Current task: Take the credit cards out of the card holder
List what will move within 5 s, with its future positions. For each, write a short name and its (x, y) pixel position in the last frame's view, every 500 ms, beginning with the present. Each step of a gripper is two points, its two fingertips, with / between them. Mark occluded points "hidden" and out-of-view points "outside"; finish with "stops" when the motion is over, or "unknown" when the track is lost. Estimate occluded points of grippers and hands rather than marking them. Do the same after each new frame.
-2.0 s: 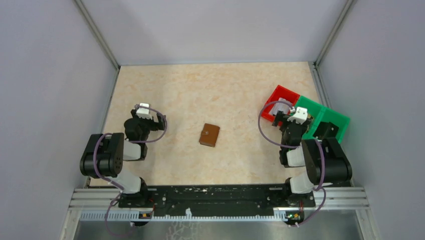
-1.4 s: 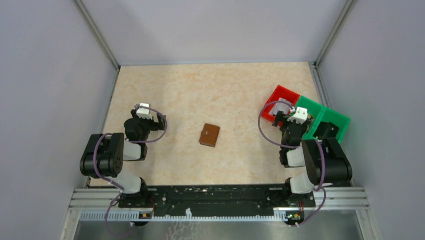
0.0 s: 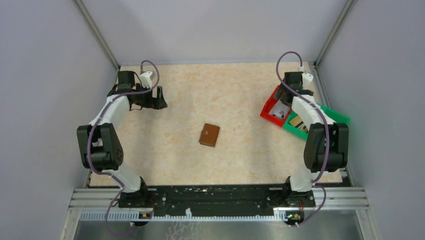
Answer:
red and green bin set: (305, 116) (304, 115) (302, 114) (284, 108) (258, 98) (238, 92) (233, 93) stops
robot's left gripper: (153, 103)/(166, 105) (155, 107)/(168, 109) (155, 106)/(168, 108) (156, 106)/(169, 108) (157, 108)/(170, 111) (159, 113)/(171, 116) (160, 115)/(171, 118) (160, 113)/(171, 116) stops
robot's right gripper: (281, 98)/(298, 107) (285, 102)/(298, 109) (287, 108)/(292, 110) (270, 104)/(275, 106) (240, 92)/(244, 93) (222, 89)/(227, 90) (212, 88)/(227, 90) (206, 110)/(225, 112) (206, 136)/(224, 137) (196, 137)/(215, 136) (201, 138)/(216, 136)

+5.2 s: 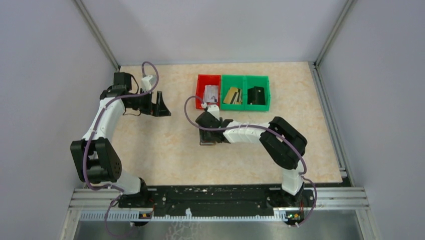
brown leather card holder: (208, 135) (205, 135) (195, 125) (189, 120) (187, 119) (186, 115) (184, 111) (183, 109) (183, 110) (182, 111) (185, 114)
robot's left gripper: (159, 110)/(170, 113) (175, 119)/(184, 122) (185, 121)/(191, 122) (186, 116)/(189, 116) (187, 115)/(189, 115) (188, 111)/(188, 111) (185, 106)/(185, 106) (185, 103)/(185, 103) (185, 104)/(184, 104) (184, 105)/(183, 105) (181, 108)/(184, 115)
robot's right gripper: (203, 138)/(215, 136) (203, 139)/(213, 136) (193, 128)/(202, 124) (189, 124)/(197, 121) (182, 125)/(193, 120) (190, 121)/(201, 118) (189, 120)/(191, 118) (189, 121)/(190, 120) (188, 119)/(186, 119) (183, 120)/(183, 120) (187, 116)/(188, 115)

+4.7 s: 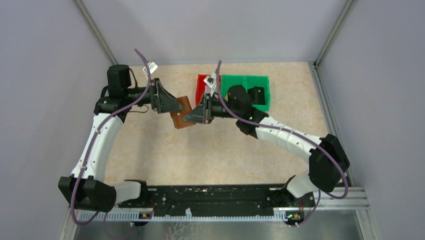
brown leather card holder: (182, 112) (188, 116) (189, 119) (190, 114) (190, 106) (189, 103) (190, 110) (188, 121) (186, 123) (182, 115) (177, 106)
robot's left gripper: (181, 102)/(184, 107) (183, 115)/(184, 121) (184, 116)/(185, 122) (186, 113)/(186, 114) (185, 102)/(185, 102) (183, 100)/(184, 100) (180, 103)/(183, 110) (182, 120)/(182, 126) (182, 129)/(182, 131) (178, 111)/(179, 112) (174, 108)/(176, 110)
robot's right gripper: (184, 118)/(184, 118) (191, 122)/(192, 121) (192, 126)/(193, 124) (191, 126)/(200, 116) (197, 109)/(202, 109) (191, 107)/(192, 108) (194, 109)/(195, 108) (192, 129)/(193, 128) (191, 128)/(193, 125) (199, 106)/(213, 107) (177, 110)/(189, 113)

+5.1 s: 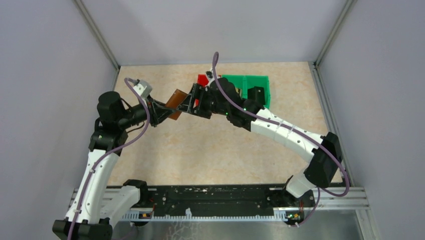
brown leather card holder: (175, 104) (176, 105) (176, 104) (176, 104) (177, 105) (175, 102) (175, 101) (182, 108) (183, 112) stops
robot's left gripper: (174, 108)/(176, 110) (174, 108)/(176, 110) (173, 108)/(175, 110) (173, 108)/(175, 110) (173, 108)/(175, 110) (170, 105)/(172, 107) (171, 105)/(173, 106) (178, 111)/(179, 114) (179, 116)/(179, 118) stops
robot's right gripper: (176, 109)/(188, 112) (174, 108)/(182, 111) (177, 108)/(180, 109) (179, 109)/(179, 109) (180, 109)/(181, 110) (192, 106)/(192, 106) (188, 109)/(204, 110) (185, 112)/(195, 106) (187, 121)/(196, 112) (190, 125)/(193, 118) (191, 127)/(192, 123)

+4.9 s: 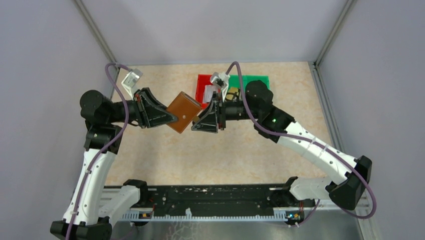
brown leather card holder: (183, 112) (182, 114) (182, 114) (183, 114) (188, 128) (192, 141) (176, 157) (172, 154) (169, 154) (168, 155) (169, 158)
robot's left gripper: (178, 115)/(178, 117) (177, 118)/(176, 119) (177, 117)/(176, 119) (174, 99)/(182, 108) (176, 114)/(181, 130) (176, 124)/(177, 145) (179, 135)/(174, 160) (178, 139)/(172, 162) (177, 137)/(171, 162) (177, 140)/(169, 164) (174, 148)/(173, 153)
robot's right gripper: (191, 127)/(192, 123) (191, 122)/(192, 118) (188, 123)/(187, 119) (189, 120)/(189, 119) (193, 130)/(194, 129) (195, 140)/(195, 140) (176, 156)/(176, 156) (168, 153)/(168, 152) (169, 154)/(169, 153) (164, 151)/(163, 151) (167, 153)/(167, 153)

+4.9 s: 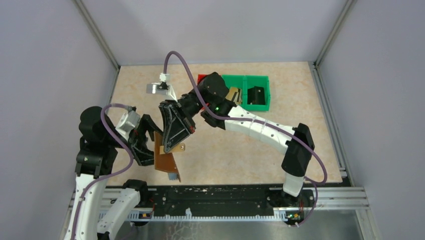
brown leather card holder: (167, 156) (175, 161) (181, 147) (185, 130) (186, 125) (185, 126) (184, 125) (188, 121) (185, 121) (181, 115) (179, 112)
robot's left gripper: (176, 144)/(171, 160) (174, 150)/(174, 150) (177, 131)/(177, 131) (179, 117)/(179, 117) (178, 117)/(178, 117) (178, 118)/(178, 118) (179, 120)/(179, 121) (176, 116)/(176, 132) (171, 121)/(172, 146) (169, 116)/(172, 128) (169, 111)/(172, 119)
robot's right gripper: (163, 152)/(163, 152) (165, 134)/(160, 129) (196, 112)/(204, 99) (207, 132)/(213, 111) (201, 134)/(207, 112) (196, 127)/(202, 107) (186, 122)/(187, 119) (190, 119)/(191, 117) (184, 119)/(184, 118) (179, 116)/(179, 115) (178, 114)/(178, 113)

